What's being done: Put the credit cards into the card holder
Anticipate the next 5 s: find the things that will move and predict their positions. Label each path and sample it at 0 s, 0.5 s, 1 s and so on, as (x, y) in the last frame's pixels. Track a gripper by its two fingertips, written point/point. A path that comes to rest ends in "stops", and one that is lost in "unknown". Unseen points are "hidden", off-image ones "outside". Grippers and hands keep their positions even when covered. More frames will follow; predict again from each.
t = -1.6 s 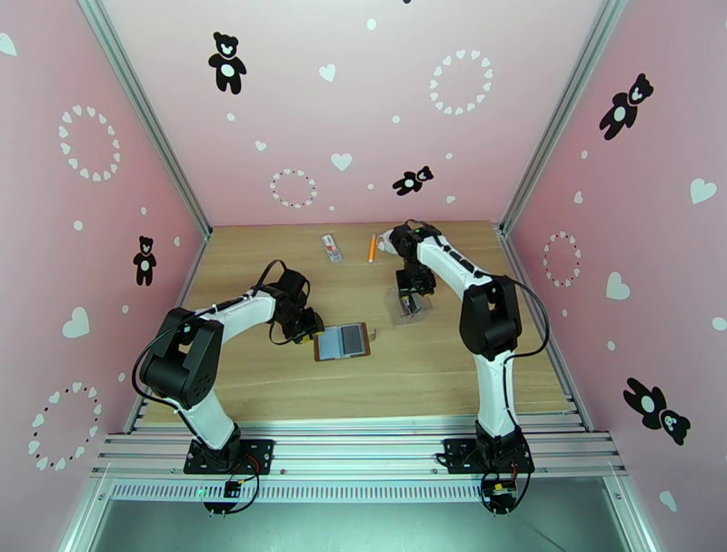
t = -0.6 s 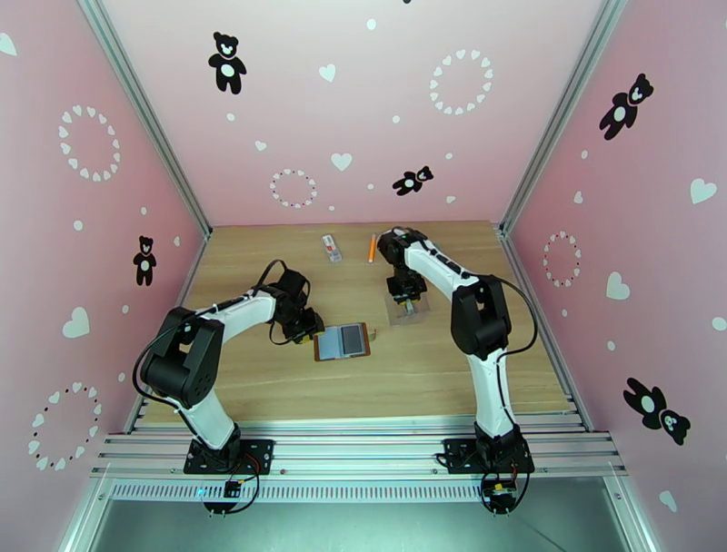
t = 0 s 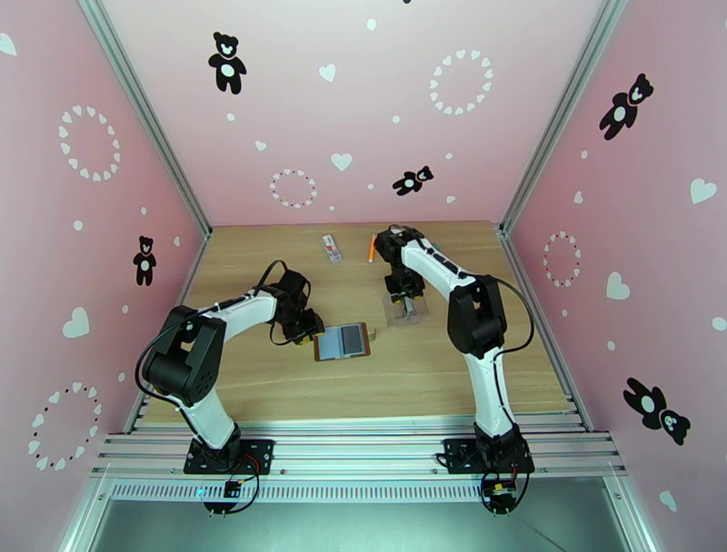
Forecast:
black credit card: (404, 308) (407, 307) (410, 306) (412, 306) (419, 306) (420, 302) (402, 302) (362, 328) (351, 341) (348, 344) (345, 342)
clear plastic card stand: (406, 308) (408, 307) (411, 306) (413, 306) (421, 305) stops
stack of dark cards: (408, 308) (410, 307) (413, 306) (416, 304) (424, 304) (428, 304) (428, 304) (428, 304) hidden hidden hidden
right gripper: (399, 303)/(419, 299) (403, 302)/(422, 298) (408, 301)/(425, 296) (412, 300)/(428, 295) (417, 299)/(427, 297) (417, 295)/(423, 295) (401, 294)/(405, 294) (361, 320)/(366, 320) (349, 332)/(354, 332) (346, 335)/(351, 335) (343, 333)/(348, 333)

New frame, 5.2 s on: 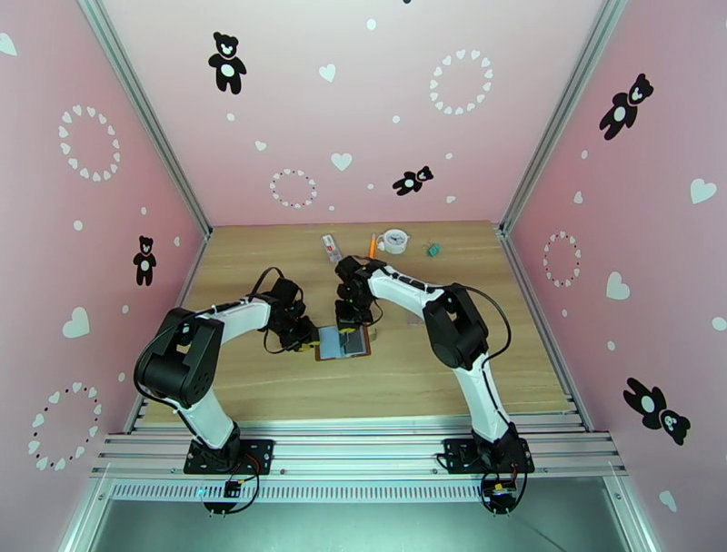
right gripper: (342, 333)/(346, 333) (343, 335)/(348, 335) (344, 338)/(349, 338) (343, 339)/(347, 340) (341, 341)/(346, 341) (340, 342)/(344, 343) (338, 342)/(344, 343) (335, 341)/(348, 344) (334, 340)/(352, 344) (336, 340)/(354, 343) (331, 345)/(350, 347)

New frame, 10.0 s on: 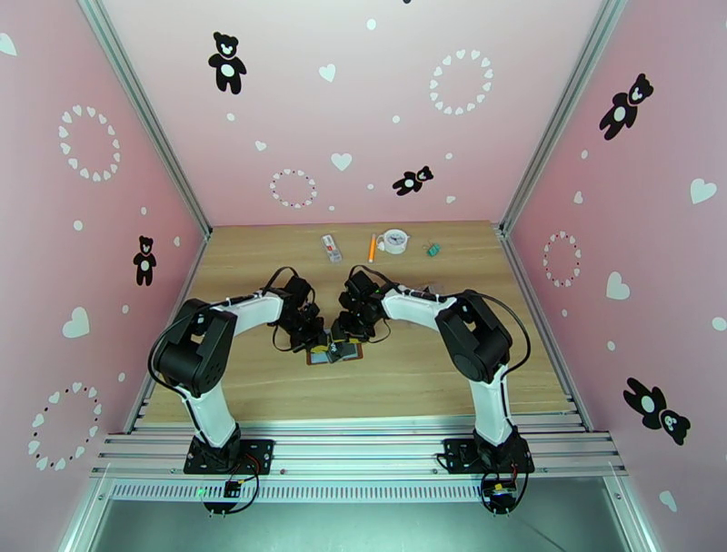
left gripper: (318, 352)/(327, 348) (317, 353)/(326, 348) (316, 353)/(325, 349) (315, 353)/(324, 349) (312, 353)/(324, 347) (303, 346)/(316, 338) (298, 350)/(310, 344) (298, 357)/(309, 351) stops
right gripper: (334, 341)/(351, 343) (333, 341)/(349, 343) (331, 342)/(347, 344) (333, 343)/(345, 344) (333, 343)/(340, 344) (332, 344)/(337, 346) (334, 343)/(339, 346) (337, 342)/(342, 344) (338, 341)/(342, 343) (336, 341)/(339, 343) (331, 341)/(335, 343)

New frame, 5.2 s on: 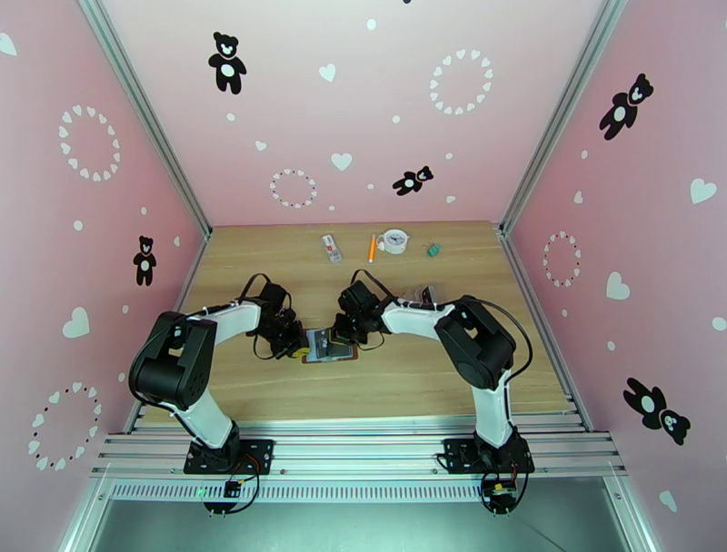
left gripper: (298, 357)/(309, 351) (298, 357)/(309, 351) (298, 357)/(311, 350) (297, 355)/(311, 347) (295, 354)/(311, 344) (294, 357)/(310, 346) (295, 356)/(312, 344) (301, 354)/(318, 343) stops

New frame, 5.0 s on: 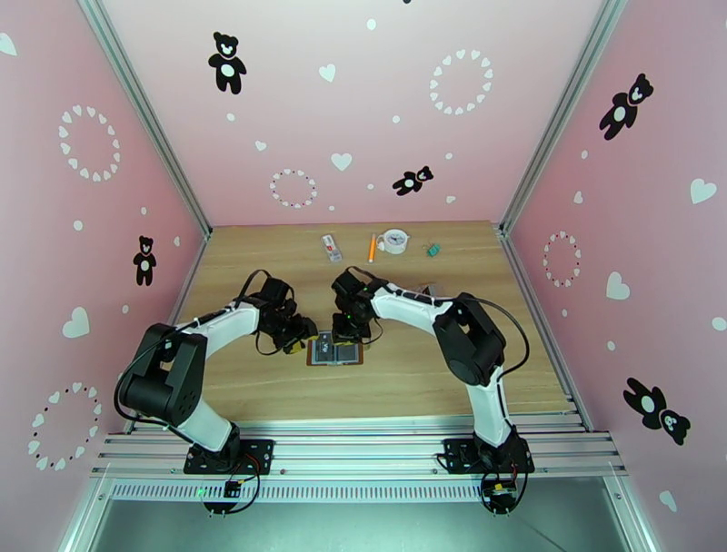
brown card holder: (335, 348) (335, 348) (335, 348) (335, 348) (335, 348) (346, 344) (346, 339) (349, 339) (350, 340) (356, 341) (362, 340)
black credit card: (325, 348) (325, 348) (325, 348) (325, 348) (325, 348) (336, 342) (337, 336) (339, 337) (340, 337) (346, 337) (351, 335)
left gripper: (298, 351)/(317, 338) (298, 353)/(317, 340) (298, 355)/(317, 342) (298, 356)/(317, 343) (299, 356)/(318, 342) (310, 349)/(327, 336) (333, 334)/(348, 326) (325, 325)/(340, 318) (317, 333)/(335, 327) (325, 335)/(341, 330) (338, 335)/(351, 328)
right gripper: (335, 343)/(340, 344) (346, 342)/(351, 342) (357, 340)/(361, 341) (363, 341)/(368, 341) (363, 344)/(368, 344) (363, 344)/(367, 344) (361, 344)/(366, 345) (371, 341)/(376, 342) (374, 341)/(378, 342) (371, 341)/(376, 342) (367, 338)/(371, 340)

